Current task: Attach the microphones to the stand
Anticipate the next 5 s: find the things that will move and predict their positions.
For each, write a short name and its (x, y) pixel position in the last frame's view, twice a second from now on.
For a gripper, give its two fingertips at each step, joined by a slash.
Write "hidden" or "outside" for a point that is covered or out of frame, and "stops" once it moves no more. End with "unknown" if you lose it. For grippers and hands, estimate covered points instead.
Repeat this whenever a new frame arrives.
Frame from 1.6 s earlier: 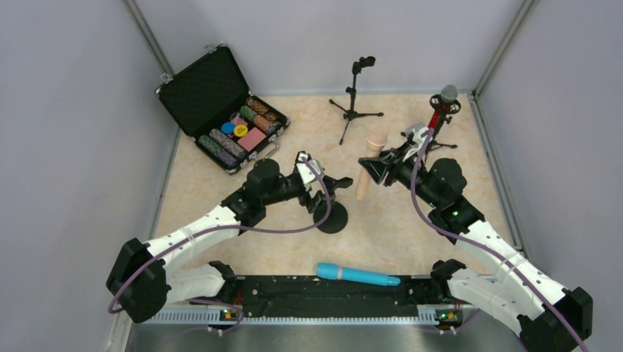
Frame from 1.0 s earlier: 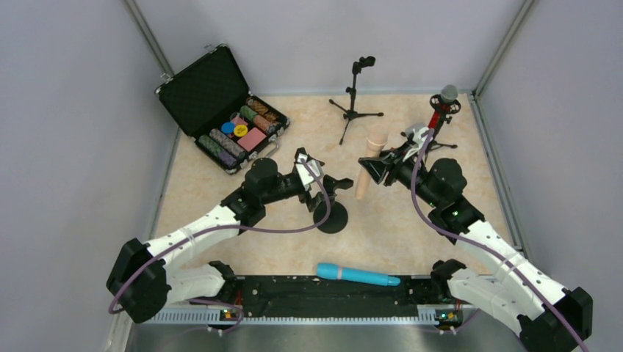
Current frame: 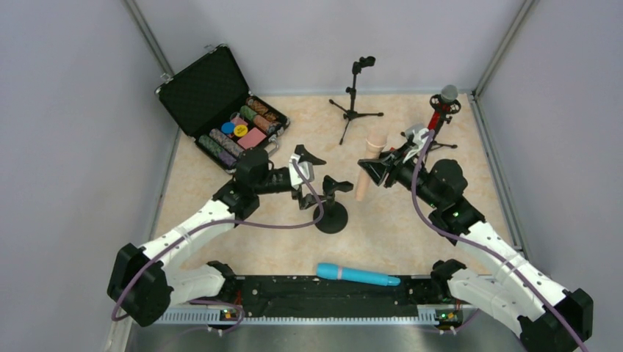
peach microphone: (370, 166) (367, 165) (363, 163) (359, 172) (357, 177) (355, 178) (354, 178) stops
robot's left gripper: (326, 164)/(331, 195) (333, 168)/(335, 198) (334, 179)/(335, 189) (337, 180)/(338, 191) (337, 179)/(338, 190) (337, 179)/(338, 190) (335, 171)/(339, 196) (330, 167)/(338, 195) (316, 163)/(328, 191) (310, 181)/(321, 207) (325, 185)/(330, 209)
robot's right gripper: (361, 159)/(368, 154) (362, 158)/(368, 153) (353, 159)/(359, 154) (346, 167)/(352, 160) (347, 172)/(353, 165) (346, 171)/(353, 165) (344, 174)/(351, 167) (342, 176)/(349, 168) (336, 185)/(353, 166) (335, 189)/(355, 166) (335, 190)/(354, 168)

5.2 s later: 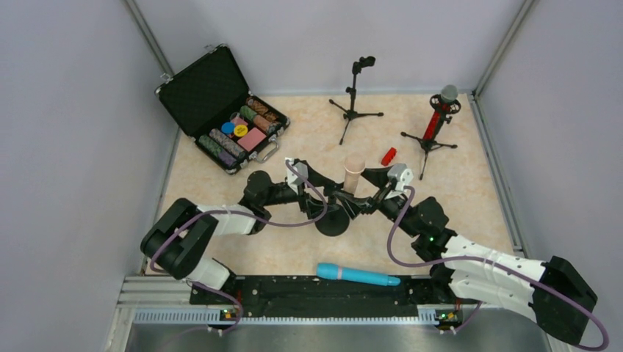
peach microphone: (350, 180) (351, 180) (351, 179) (354, 177) (361, 171) (368, 166) (372, 158) (369, 148) (365, 138) (351, 122) (314, 100)
black round-base microphone stand: (333, 210) (332, 210) (331, 209) (333, 208) (339, 206) (346, 203) (351, 199) (351, 194) (348, 190) (332, 179) (304, 165)
robot's left gripper: (335, 183)/(339, 205) (339, 188)/(340, 200) (340, 192)/(340, 197) (336, 184)/(337, 190) (346, 181)/(347, 188) (356, 182)/(357, 190) (358, 173)/(359, 181) (352, 163)/(354, 171) (348, 157)/(352, 164) (338, 148)/(343, 153) (301, 127)/(306, 130)
robot's right gripper: (335, 191)/(355, 168) (336, 190)/(356, 168) (341, 190)/(361, 167) (345, 209)/(364, 182) (339, 213)/(355, 185) (335, 214)/(349, 187) (335, 216)/(349, 192) (339, 213)/(355, 192) (340, 213)/(357, 190) (344, 209)/(364, 187) (347, 212)/(367, 191)

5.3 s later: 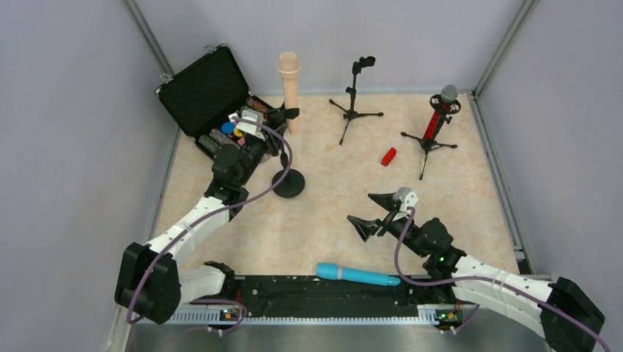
peach microphone: (290, 90) (284, 93) (279, 95) (276, 98) stops
robot's left gripper: (280, 120)/(285, 122) (269, 119)/(275, 121) (267, 126)/(273, 128) (255, 128)/(279, 137) (229, 131)/(257, 134) (220, 132)/(244, 131) (215, 138)/(238, 137) (219, 138)/(243, 135) (209, 140)/(233, 137) (218, 164)/(244, 160) (218, 165)/(248, 171)
robot's right gripper: (348, 215)/(367, 194) (347, 216)/(366, 195) (346, 220)/(364, 198) (344, 223)/(361, 201) (341, 223)/(357, 201) (340, 223)/(357, 204) (337, 223)/(353, 205) (336, 223)/(352, 204) (336, 222)/(352, 204) (336, 220)/(353, 202) (335, 207)/(355, 191)

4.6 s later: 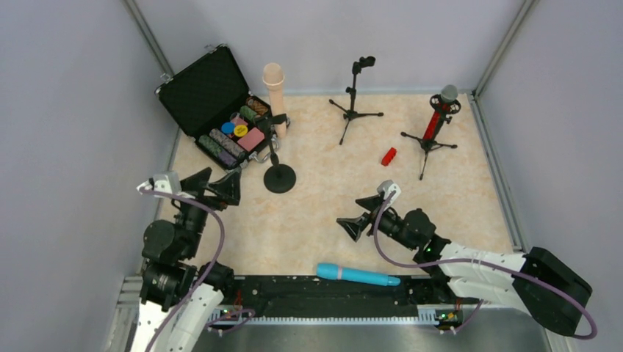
black tripod microphone stand: (354, 99) (354, 99) (354, 99) (354, 99) (354, 99) (354, 99) (355, 100) (355, 112) (352, 135) (346, 157) (339, 172)
robot's left gripper: (211, 167)/(238, 167) (228, 156)/(257, 165) (303, 128)/(325, 150) (358, 121)/(382, 140) (354, 103)/(380, 112) (343, 86)/(366, 90) (352, 83)/(358, 84) (356, 92)/(357, 92) (358, 124)/(359, 124) (348, 142)/(349, 143) (338, 156)/(339, 156)
robot's right gripper: (337, 218)/(355, 200) (334, 203)/(354, 188) (351, 205)/(370, 197) (357, 210)/(375, 206) (360, 221)/(377, 219) (361, 224)/(379, 223) (361, 223)/(379, 220) (360, 222)/(379, 220) (362, 215)/(381, 212) stops

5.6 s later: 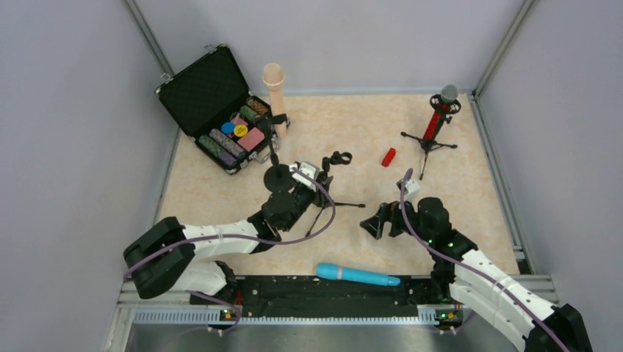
blue microphone: (356, 275) (356, 275) (356, 275) (356, 275) (356, 275) (356, 275) (356, 275) (354, 270) (349, 254) (354, 218) (347, 210)
robot's left gripper: (326, 172)/(332, 176) (315, 166)/(340, 181) (301, 173)/(326, 187) (281, 173)/(309, 183) (277, 174)/(306, 182) (273, 174)/(302, 181) (269, 175)/(298, 181) (264, 175)/(294, 181) (265, 177)/(294, 183) (296, 181)/(319, 202) (339, 200)/(348, 228)
robot's right gripper: (361, 222)/(380, 215) (359, 222)/(376, 212) (353, 231)/(363, 217) (341, 258)/(349, 238) (335, 274)/(343, 249) (333, 285)/(340, 257) (328, 278)/(332, 263) (330, 275)/(334, 262) (322, 252)/(329, 238) (339, 208)/(348, 197) (333, 195)/(343, 184)

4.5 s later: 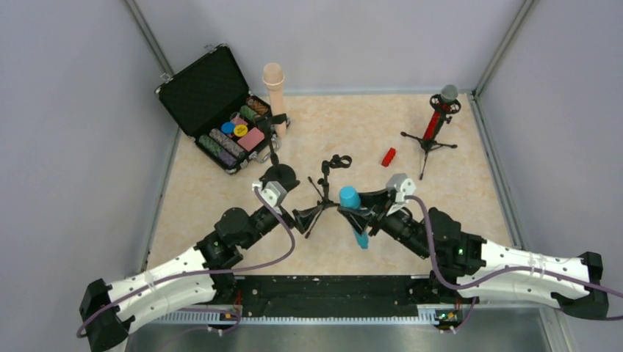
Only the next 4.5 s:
blue microphone: (354, 216) (346, 210) (338, 204) (329, 200) (325, 201) (328, 202) (332, 201) (341, 198) (354, 181) (369, 145)
robot's left gripper: (300, 183)/(322, 204) (341, 201)/(349, 229) (355, 209)/(357, 218) (340, 202)/(343, 212) (334, 204)/(338, 214) (339, 206)/(343, 216) (338, 196)/(348, 224) (331, 191)/(343, 214) (312, 188)/(331, 204) (308, 197)/(330, 210)
robot's right gripper: (340, 205)/(350, 194) (333, 195)/(342, 184) (329, 191)/(338, 180) (326, 189)/(342, 167) (322, 202)/(327, 179) (317, 198)/(318, 189) (318, 197)/(320, 187) (327, 194)/(332, 185) (342, 173)/(350, 164) (353, 139)/(365, 129)

